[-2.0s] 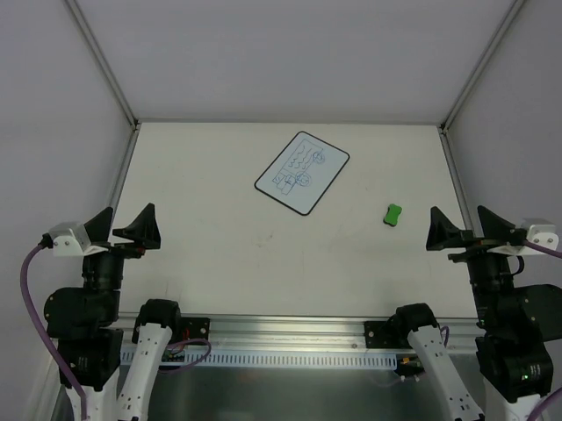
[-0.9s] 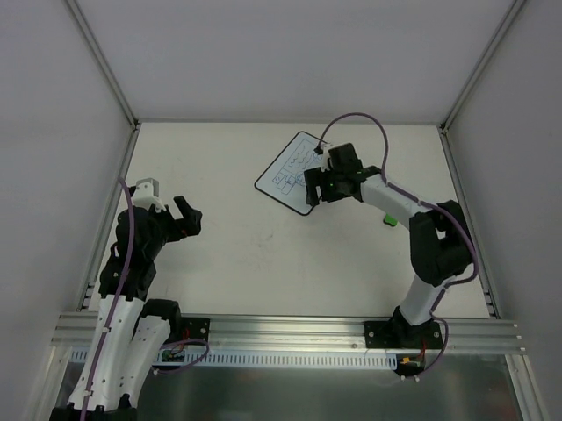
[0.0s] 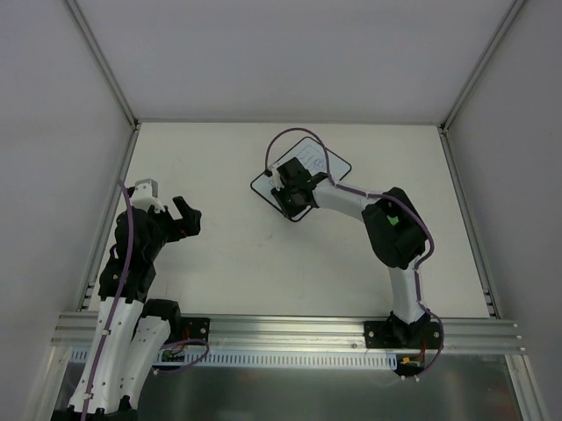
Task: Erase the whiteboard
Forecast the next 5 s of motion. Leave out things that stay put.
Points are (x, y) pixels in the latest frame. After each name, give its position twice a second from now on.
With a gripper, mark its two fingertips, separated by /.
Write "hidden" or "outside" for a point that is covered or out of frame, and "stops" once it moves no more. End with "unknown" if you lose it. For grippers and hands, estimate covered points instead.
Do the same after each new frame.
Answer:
black-framed whiteboard: (301, 178) (294, 211) (288, 224) (288, 224) (288, 224) (288, 224) (288, 224) (288, 224) (287, 226) (289, 239) (289, 239)
green eraser: (393, 215) (393, 215) (393, 215) (393, 215) (393, 215) (392, 215) (387, 212) (331, 201) (314, 210) (316, 230) (317, 230)
robot's left gripper: (168, 217)/(198, 211) (168, 217)/(198, 211) (169, 218)/(199, 211) (169, 218)/(199, 211) (168, 218)/(198, 211) (168, 218)/(198, 211) (168, 218)/(198, 211) (184, 227)/(211, 216) (206, 232)/(233, 221) (225, 234)/(242, 228) (237, 234)/(240, 233)
robot's right gripper: (285, 215)/(288, 213) (266, 249)/(268, 247) (239, 257)/(243, 254) (332, 192)/(354, 193) (389, 205)/(408, 212) (387, 212)/(399, 217) (391, 211)/(394, 212) (326, 194)/(328, 194) (312, 209)/(314, 209) (316, 229)/(318, 228) (316, 229)/(318, 228)

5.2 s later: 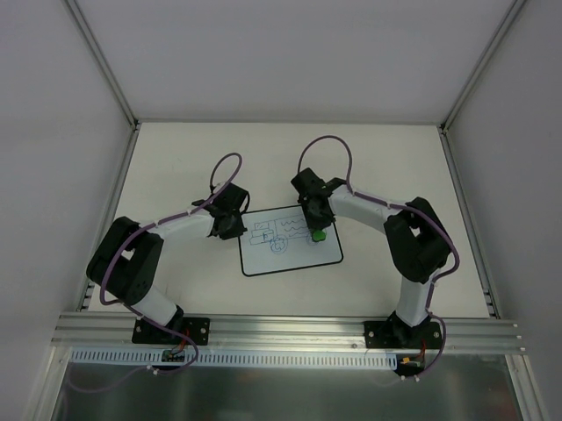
black-framed whiteboard: (289, 239) (289, 239) (282, 239) (276, 240) (284, 239) (292, 239) stops
green eraser: (317, 230) (295, 221) (311, 218) (325, 217) (320, 218) (302, 218) (290, 219) (316, 227) (303, 234) (321, 236) (313, 240)
robot's left gripper: (238, 234)/(239, 234) (238, 234)/(239, 234) (238, 233)/(239, 233) (224, 234)/(225, 234) (237, 233)/(238, 233) (240, 233)/(241, 233) stops
robot's right gripper: (316, 229)/(318, 229) (279, 224)/(281, 223) (340, 216)/(342, 215) (324, 216)/(326, 215) (317, 214)/(319, 213) (305, 214)/(307, 214) (288, 219)/(290, 218) (313, 227)/(315, 227) (309, 232)/(311, 232) (305, 237)/(307, 237) (336, 236)/(338, 236)

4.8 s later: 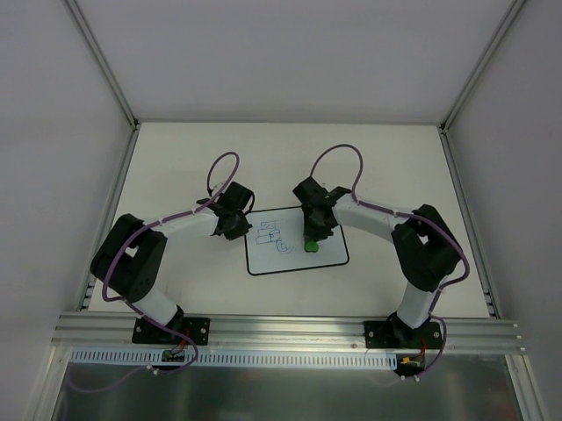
green eraser: (312, 241) (315, 238) (303, 240) (298, 240) (298, 240) (298, 240) (297, 240) (291, 238) (263, 229) (274, 226) (260, 225)
robot's left gripper: (243, 233)/(244, 232) (244, 233)/(244, 232) (235, 230)/(249, 224) (250, 214)/(280, 206) (275, 228)/(303, 227) (283, 236)/(305, 237) (288, 238)/(302, 239) (291, 237)/(297, 237) (253, 226)/(260, 226) (275, 223)/(281, 223) (251, 224)/(257, 224)
robot's right gripper: (312, 239)/(315, 239) (315, 237)/(317, 237) (294, 238)/(310, 236) (344, 226)/(354, 227) (342, 233)/(347, 234) (341, 232)/(343, 232) (341, 231)/(342, 231) stops

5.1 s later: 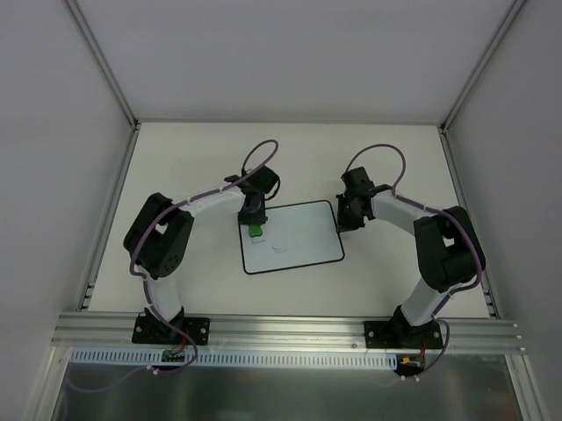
green eraser: (255, 225) (259, 248) (247, 239) (279, 250) (268, 246) (250, 234) (243, 227) (224, 217) (212, 210) stops
robot's left gripper: (251, 226)/(258, 226) (258, 251)/(265, 251) (244, 238)/(251, 238) (267, 244)/(274, 245) (260, 241)/(267, 241) (253, 247)/(260, 247) (248, 248)/(255, 248) (221, 213)/(228, 212) (209, 209)/(215, 208) (195, 205)/(224, 198) (148, 178)/(184, 169)
robot's right gripper: (338, 230)/(338, 230) (339, 230)/(339, 230) (338, 230)/(338, 230) (339, 229)/(339, 229) (339, 229)/(339, 229) (339, 228)/(339, 228) (339, 228)/(339, 228) (341, 228)/(341, 228) (341, 228)/(343, 228) (337, 226)/(358, 227) (390, 173)/(427, 177)

